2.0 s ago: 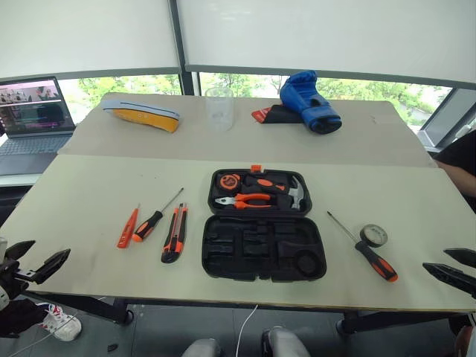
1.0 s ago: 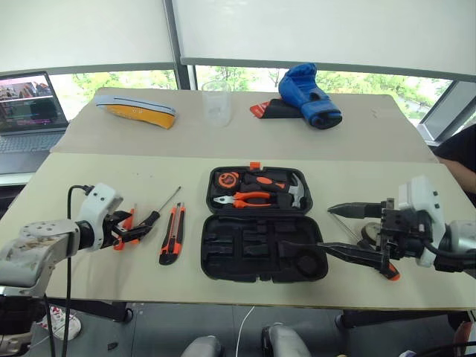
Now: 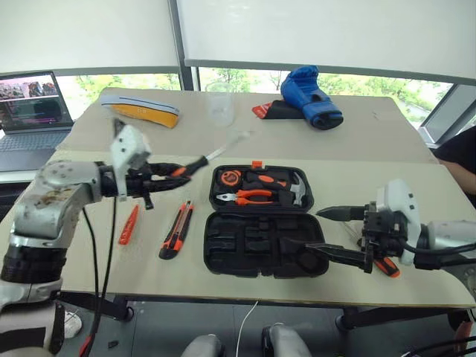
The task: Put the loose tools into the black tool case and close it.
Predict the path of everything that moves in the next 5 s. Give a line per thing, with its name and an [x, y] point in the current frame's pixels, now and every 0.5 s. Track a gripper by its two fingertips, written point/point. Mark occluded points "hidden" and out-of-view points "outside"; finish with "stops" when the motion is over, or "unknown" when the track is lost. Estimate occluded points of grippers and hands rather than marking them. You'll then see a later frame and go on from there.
small black and orange screwdriver: [202, 161] [244, 214] [251, 213] [253, 217] [252, 218] [254, 218] [255, 218] [255, 219] [255, 219] [252, 218] [251, 218]
large black and orange screwdriver: [370, 248] [370, 245] [370, 245] [370, 245] [370, 245] [370, 245] [370, 245] [370, 245] [370, 245] [364, 241] [366, 238]
left gripper: [184, 167]/[190, 178] [222, 215]/[223, 222] [229, 214]/[229, 222] [234, 216]/[233, 223] [246, 216]/[244, 220] [249, 216]/[248, 220] [257, 208]/[256, 212] [255, 215]/[254, 219] [245, 171]/[248, 195] [232, 187]/[231, 219] [229, 202]/[227, 238]
right gripper: [315, 213]/[305, 245] [317, 218]/[304, 250] [318, 216]/[304, 247] [319, 216]/[305, 246] [320, 218]/[306, 248] [321, 219]/[305, 248] [323, 216]/[306, 245] [324, 215]/[306, 243] [374, 217]/[347, 235] [401, 248]/[372, 261] [384, 247]/[362, 256]

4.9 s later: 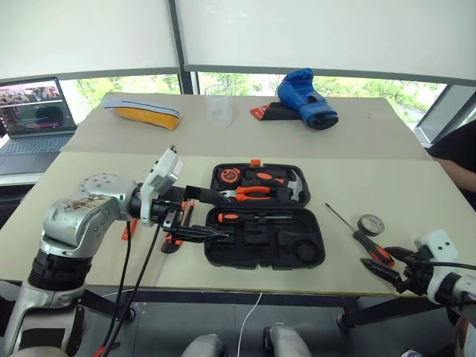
large black and orange screwdriver: [365, 240] [367, 231] [284, 216] [278, 221] [273, 225] [273, 225] [273, 225] [274, 225] [277, 225] [274, 225] [278, 226]
orange voltage tester pen: [130, 221] [130, 221] [130, 221] [128, 223] [126, 224] [126, 224] [126, 224] [129, 222] [132, 219] [126, 223] [158, 198]
left gripper: [231, 200]/[229, 236] [218, 211]/[217, 245] [213, 213]/[213, 248] [215, 209]/[215, 244] [216, 206]/[217, 241] [218, 206]/[218, 240] [217, 204]/[219, 238] [176, 209]/[188, 234] [111, 221]/[137, 232] [124, 219]/[133, 224] [159, 192]/[165, 198]
right gripper: [384, 248]/[360, 259] [385, 240]/[372, 247] [303, 213]/[299, 228] [295, 211]/[293, 232] [286, 203]/[283, 232] [270, 215]/[270, 226] [265, 221]/[265, 226] [258, 210]/[258, 222] [265, 195]/[260, 222] [264, 193]/[257, 227] [273, 202]/[266, 237]

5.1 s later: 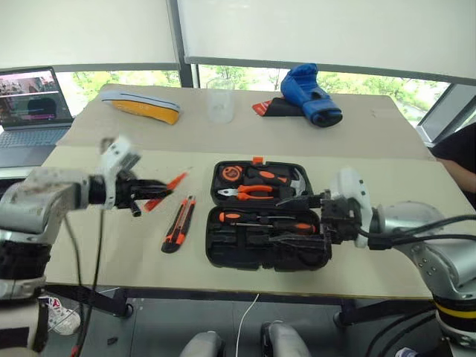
orange voltage tester pen: [166, 191] [226, 229] [235, 232] [237, 231] [239, 231] [238, 232] [238, 232] [236, 232] stops
left gripper: [167, 185]/[173, 192] [224, 223]/[222, 232] [236, 227]/[234, 234] [242, 222]/[240, 228] [247, 218]/[245, 222] [247, 225]/[245, 229] [247, 231]/[245, 234] [244, 228]/[242, 232] [242, 226]/[239, 231] [239, 226]/[237, 231] [230, 224]/[228, 228]
right gripper: [276, 205]/[269, 239] [284, 213]/[274, 247] [288, 214]/[275, 248] [289, 215]/[276, 249] [290, 216]/[277, 249] [293, 211]/[279, 244] [294, 208]/[280, 241] [293, 210]/[280, 243] [290, 213]/[278, 247] [288, 214]/[276, 248] [286, 213]/[273, 245]

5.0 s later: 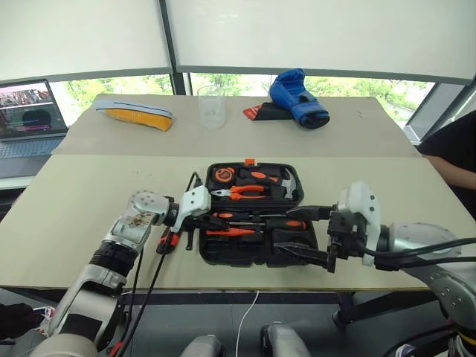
orange and black utility knife: [172, 227] [170, 229] [169, 230] [169, 230] [168, 231] [169, 230] [170, 228] [176, 226] [207, 235] [238, 244] [250, 251]
left gripper: [230, 224]/[228, 228] [225, 224]/[224, 228] [220, 224]/[219, 228] [215, 222]/[214, 228] [209, 219]/[208, 228] [170, 206]/[182, 221] [168, 216]/[183, 228] [170, 223]/[184, 233] [195, 231]/[206, 244] [219, 238]/[228, 256] [229, 238]/[236, 262]
right gripper: [286, 213]/[273, 245] [285, 213]/[273, 245] [284, 213]/[272, 245] [281, 212]/[269, 244] [278, 210]/[266, 242] [264, 212]/[257, 248] [259, 217]/[254, 255] [260, 220]/[255, 258] [272, 225]/[263, 263] [283, 231]/[271, 267] [289, 231]/[272, 266]

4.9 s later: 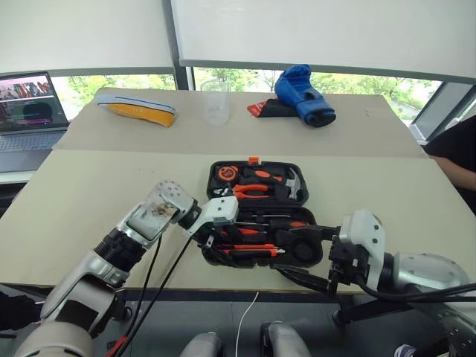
roll of black tape: [369, 223] [369, 223] [369, 223] [371, 224] [373, 225] [363, 221] [352, 216] [340, 210] [306, 235] [305, 245] [305, 248]
left gripper: [227, 238]/[236, 266] [239, 237]/[235, 249] [237, 251]/[234, 257] [243, 234]/[238, 245] [248, 217]/[242, 233] [246, 196]/[239, 226] [246, 199]/[239, 232] [245, 202]/[239, 239] [246, 206]/[241, 242] [231, 210]/[228, 237] [207, 216]/[206, 229]
right gripper: [289, 231]/[272, 266] [289, 232]/[273, 267] [291, 232]/[275, 266] [312, 234]/[293, 264] [333, 236]/[312, 262] [354, 229]/[334, 248] [342, 218]/[331, 230] [330, 206]/[327, 213] [300, 233]/[294, 243] [306, 235]/[301, 242] [319, 220]/[317, 224]

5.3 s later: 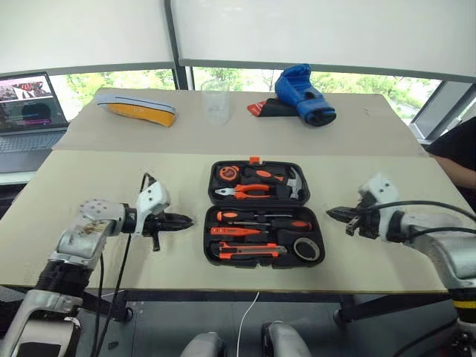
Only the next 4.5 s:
black tool case: [262, 214] [261, 219] [261, 225] [261, 229] [262, 230] [263, 218] [266, 198] [271, 194] [271, 217] [277, 221]
small black and orange screwdriver: [248, 216] [248, 221] [247, 226] [246, 230] [248, 232] [249, 224] [252, 211] [254, 202] hidden hidden
large black and orange screwdriver: [275, 224] [275, 228] [275, 234] [275, 238] [276, 240] [277, 231] [280, 215] [281, 208] hidden hidden
orange voltage tester pen: [237, 231] [236, 236] [235, 242] [235, 248] [236, 249] [238, 241] [242, 226] [245, 217] hidden hidden
orange and black utility knife: [248, 251] [247, 256] [247, 263] [247, 269] [248, 272] [251, 261] [256, 242] [257, 234] [254, 237] hidden
roll of black tape: [306, 249] [305, 253] [306, 259] [307, 264] [310, 266] [311, 254] [314, 234] [312, 227] [309, 232] hidden
left gripper: [193, 219]/[193, 224] [194, 222]/[196, 228] [187, 220]/[190, 229] [191, 213]/[194, 223] [223, 192]/[223, 197] [215, 185]/[214, 190] [211, 170]/[211, 176] [209, 169]/[212, 177] [193, 183]/[204, 199] [215, 176]/[219, 181]
right gripper: [326, 210]/[326, 213] [327, 215]/[324, 219] [337, 215]/[330, 222] [335, 210]/[327, 218] [296, 186]/[298, 191] [301, 175]/[302, 181] [308, 159]/[309, 165] [327, 165]/[324, 173] [350, 204]/[337, 219] [322, 253]/[319, 260]

